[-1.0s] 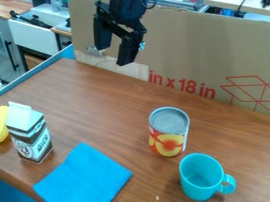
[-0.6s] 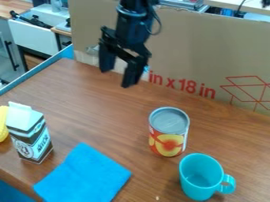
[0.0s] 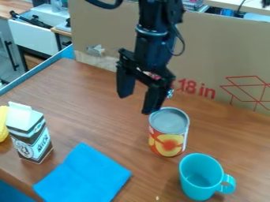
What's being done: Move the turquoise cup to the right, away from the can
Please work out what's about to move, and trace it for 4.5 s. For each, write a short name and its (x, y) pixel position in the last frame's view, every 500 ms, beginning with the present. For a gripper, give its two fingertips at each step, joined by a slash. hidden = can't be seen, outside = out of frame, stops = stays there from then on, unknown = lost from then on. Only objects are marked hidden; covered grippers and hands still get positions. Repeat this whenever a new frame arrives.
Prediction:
turquoise cup: (204, 177) (204, 177) (204, 177) (204, 177) (204, 177) (207, 179) (211, 181) (214, 183) hidden hidden
black robot gripper: (123, 97)/(146, 113) (138, 116)/(167, 135) (146, 141)/(181, 161) (153, 160)/(190, 175) (159, 168)/(196, 181) (167, 173)/(197, 183) (176, 176)/(196, 182) (183, 179)/(195, 181) outside outside

